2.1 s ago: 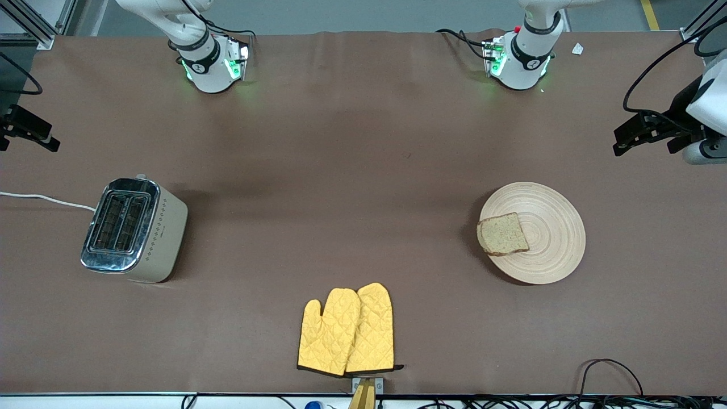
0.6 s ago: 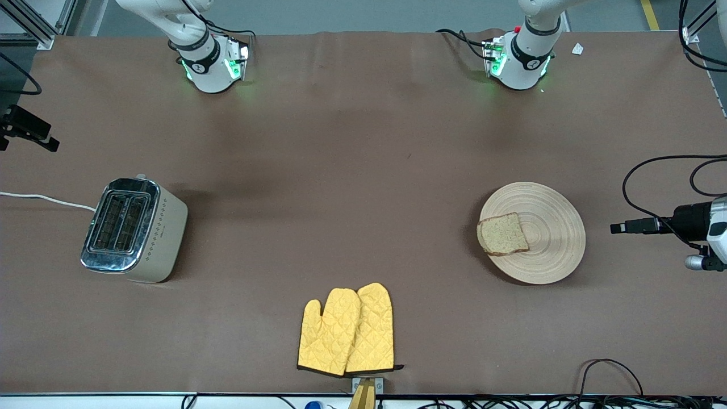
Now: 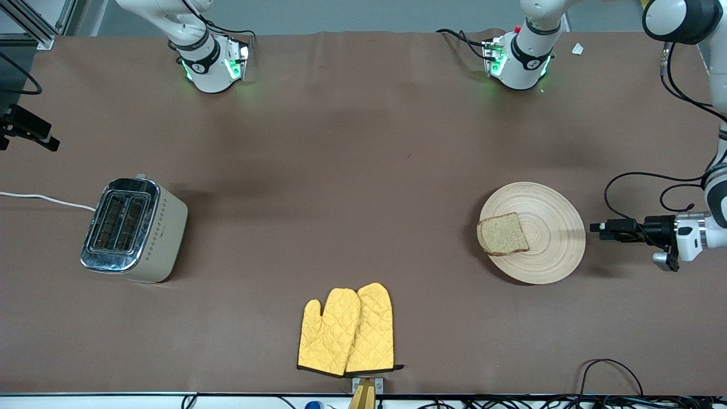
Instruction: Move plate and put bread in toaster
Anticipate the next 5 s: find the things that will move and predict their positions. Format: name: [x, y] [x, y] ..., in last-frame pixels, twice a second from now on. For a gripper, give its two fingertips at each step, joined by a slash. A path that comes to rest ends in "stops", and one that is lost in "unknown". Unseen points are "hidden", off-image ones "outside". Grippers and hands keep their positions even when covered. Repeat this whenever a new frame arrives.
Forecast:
round wooden plate: [532, 233] [532, 233] [531, 233] [528, 233] [494, 234] [430, 242] [404, 231] [377, 220] [351, 209] stops
slice of bread: [503, 234] [503, 234] [502, 234] [498, 234] [461, 232] [395, 238] [371, 227] [347, 216] [324, 206] stops
robot's left gripper: [591, 229]/[600, 236] [579, 230]/[583, 236] [574, 233]/[576, 236] [571, 235]/[571, 236] [542, 239]/[542, 240] [476, 248]/[477, 249] [395, 229]/[396, 231] [379, 218]/[381, 219] [389, 216]/[392, 218] [409, 234]/[420, 240] [443, 256]/[465, 257]
robot's right gripper: [9, 146]/[56, 147] [10, 145]/[57, 146] [10, 145]/[57, 146] [10, 145]/[57, 146] [10, 145]/[57, 146] [10, 145]/[57, 146] [10, 144]/[57, 146] [9, 144]/[56, 146] [23, 140]/[68, 141] [88, 151]/[125, 145] [180, 188]/[211, 180]

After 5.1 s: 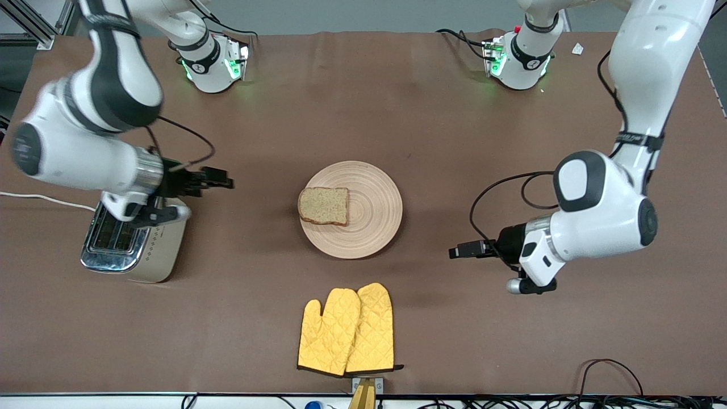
slice of bread: [324, 206] [324, 206] [324, 206] [324, 206] [324, 206] [323, 206] [322, 207] [321, 208] [320, 209] [285, 213] [246, 217]
robot's left gripper: [450, 253]/[475, 253] [500, 228]/[537, 226] [554, 193]/[599, 191] [579, 159]/[628, 161] [598, 148]/[650, 151] [602, 148]/[654, 150] [610, 146]/[662, 148] [609, 140]/[661, 143] stops
robot's right gripper: [202, 192]/[232, 185] [269, 198]/[295, 194] [285, 200]/[309, 200] [296, 200]/[314, 200] [296, 201]/[310, 202] [296, 202]/[308, 203] [296, 203]/[305, 204] [298, 204]/[304, 204] [296, 206]/[302, 206] [299, 208]/[300, 208] [283, 208]/[285, 208]

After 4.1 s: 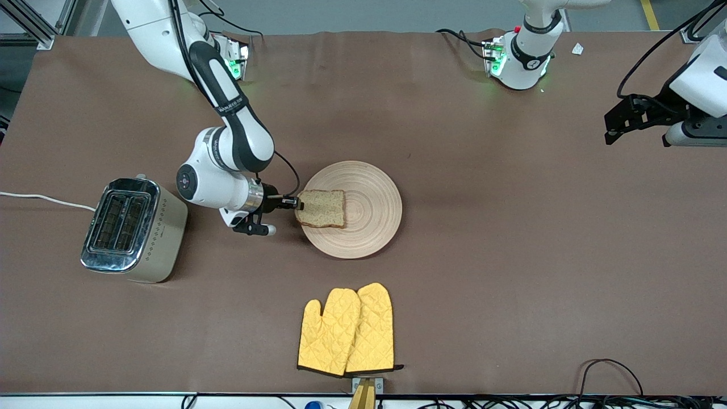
slice of bread: [320, 209] [281, 214] [241, 218] [201, 223] [138, 227] [98, 228] [94, 224] [104, 221] [117, 219] stops
robot's left gripper: [609, 140]/[661, 143] [609, 140]/[661, 143] [609, 140]/[661, 143] [608, 140]/[660, 143] [597, 138]/[646, 142] [598, 134]/[648, 138] [607, 129]/[660, 131] stops
robot's right gripper: [296, 206]/[301, 206] [299, 208]/[301, 208] [275, 208]/[276, 208] [182, 214]/[185, 213] [107, 216]/[110, 216] [64, 216]/[67, 216] [63, 212]/[66, 212] [81, 209]/[85, 209] [107, 209]/[110, 209] [113, 208]/[115, 209] [104, 209]/[107, 210]

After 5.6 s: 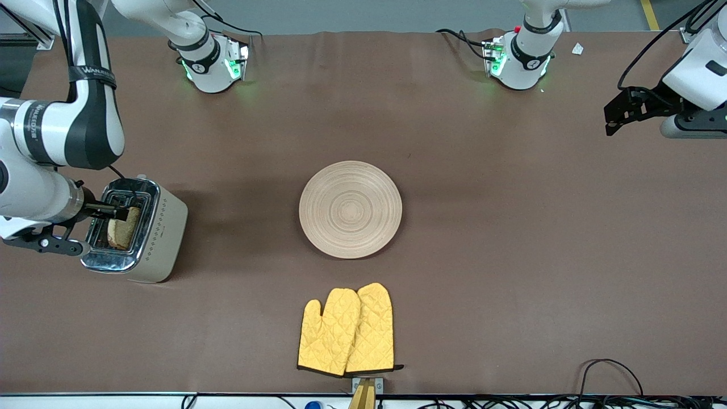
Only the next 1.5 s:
robot's right gripper: [84, 208]/[118, 215] [79, 204]/[121, 213] [35, 176]/[79, 180] [29, 154]/[72, 157]

